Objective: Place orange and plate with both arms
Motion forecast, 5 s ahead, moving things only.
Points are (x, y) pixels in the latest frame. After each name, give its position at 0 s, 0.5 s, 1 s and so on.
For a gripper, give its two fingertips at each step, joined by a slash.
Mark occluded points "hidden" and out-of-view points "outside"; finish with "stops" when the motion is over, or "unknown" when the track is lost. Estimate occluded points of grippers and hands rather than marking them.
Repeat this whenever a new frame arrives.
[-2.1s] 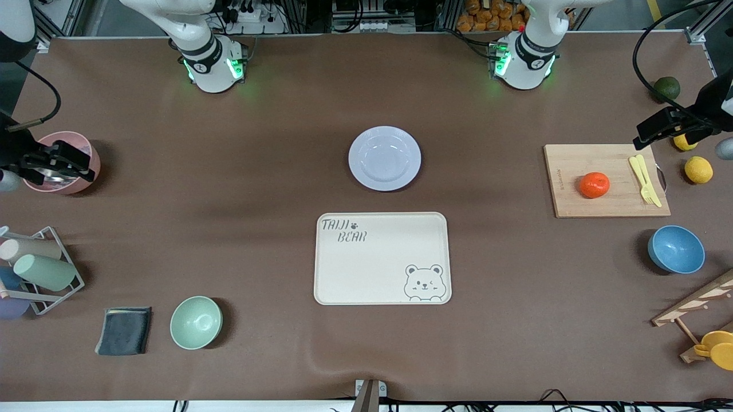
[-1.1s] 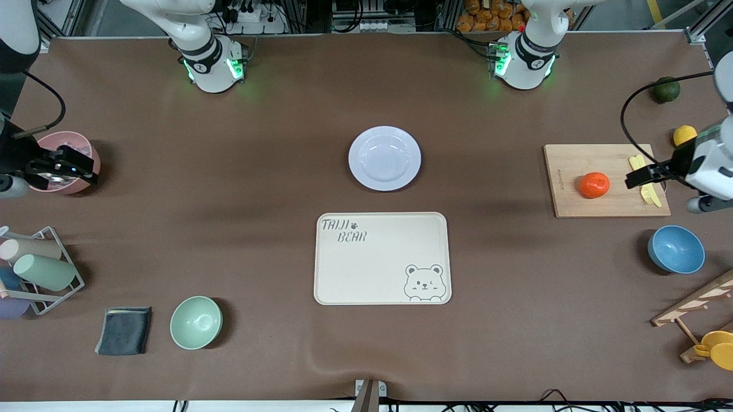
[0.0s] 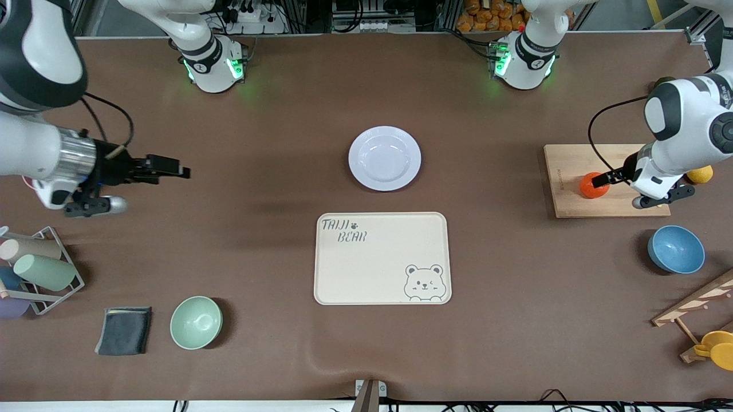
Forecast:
orange: (593, 184) (593, 184) (593, 184) (593, 184) (593, 184) (587, 184) (567, 183) (512, 167) hidden hidden hidden
robot's left gripper: (596, 185)/(626, 176) (594, 190)/(624, 182) (590, 190)/(619, 182) (585, 190)/(613, 182) (583, 192)/(610, 184) (584, 193)/(605, 187) (557, 189)/(579, 186) (503, 175)/(528, 169) (420, 159)/(442, 149) (386, 161)/(404, 149) (380, 167)/(397, 154)
robot's right gripper: (159, 180)/(188, 174) (214, 191)/(237, 190) (252, 192)/(274, 192) (252, 192)/(273, 193) (253, 195)/(273, 195) (258, 196)/(277, 195) (263, 196)/(280, 194) (272, 196)/(288, 194) (281, 197)/(297, 193) (282, 200)/(298, 195) (290, 198)/(306, 193)

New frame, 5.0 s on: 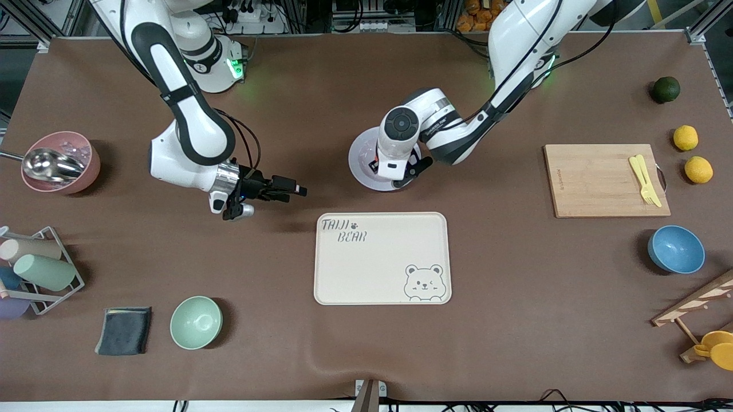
robot's left gripper: (380, 167)/(397, 154) (376, 171)/(392, 159) (371, 177)/(393, 160) (391, 187)/(416, 167) (457, 216)/(485, 194) (527, 232)/(559, 210) (575, 225)/(615, 207) (589, 218)/(631, 203) (640, 190)/(683, 179) (640, 163)/(686, 154) (634, 170)/(679, 162)
robot's right gripper: (290, 198)/(306, 193) (292, 198)/(308, 192) (298, 197)/(315, 190) (307, 191)/(322, 185) (330, 177)/(344, 172) (334, 172)/(348, 166) (340, 169)/(352, 164) (346, 166)/(357, 161) (350, 167)/(358, 164) (354, 167)/(357, 166) (360, 171)/(361, 170)

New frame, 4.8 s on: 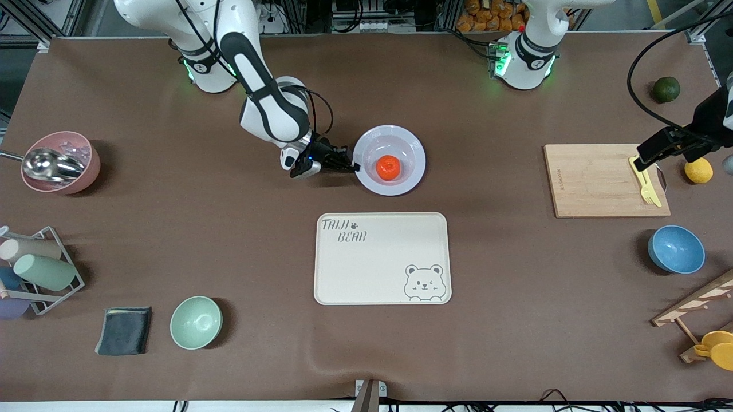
orange: (388, 168) (402, 171) (410, 172) (397, 212) (393, 231) (393, 243) (392, 254) stops
white round plate: (389, 160) (394, 163) (399, 164) (388, 202) (384, 222) (383, 235) (383, 247) stops
robot's left gripper: (639, 167)/(684, 159) (631, 171)/(676, 163) (625, 171)/(670, 164) (619, 175)/(663, 168) (619, 175)/(664, 168) (621, 174)/(666, 168) stops
robot's right gripper: (357, 169)/(359, 168) (365, 171)/(366, 170) (367, 170)/(368, 170) (349, 203)/(349, 203) (353, 247)/(354, 247) (348, 254)/(349, 254) (347, 253)/(350, 252) (340, 253)/(345, 252) (327, 255)/(334, 256) (293, 255)/(300, 255) (243, 257)/(256, 257)

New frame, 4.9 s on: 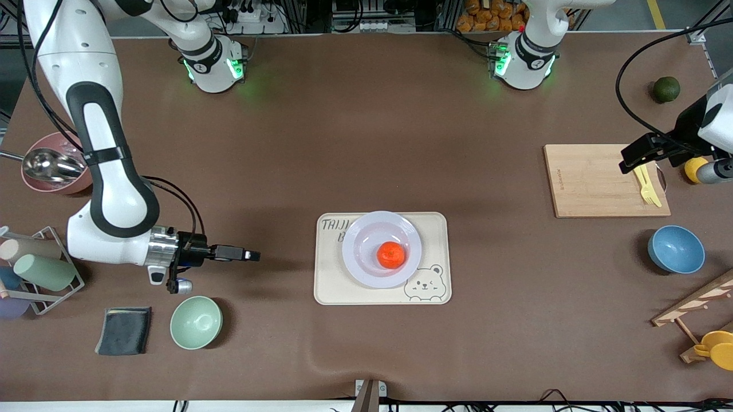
robot's left gripper: (624, 169)/(669, 163) (624, 169)/(670, 163) (624, 169)/(669, 163) (622, 169)/(668, 163) (625, 168)/(671, 164) (626, 168)/(672, 163) (626, 168)/(672, 163) (627, 168)/(674, 163) (632, 167)/(679, 163) (632, 165)/(679, 160) (634, 162)/(683, 157)
robot's right gripper: (249, 257)/(260, 257) (187, 256)/(207, 255) (131, 244)/(165, 241) (94, 211)/(135, 208) (91, 177)/(133, 174) (83, 166)/(127, 164) (78, 167)/(122, 166) stops

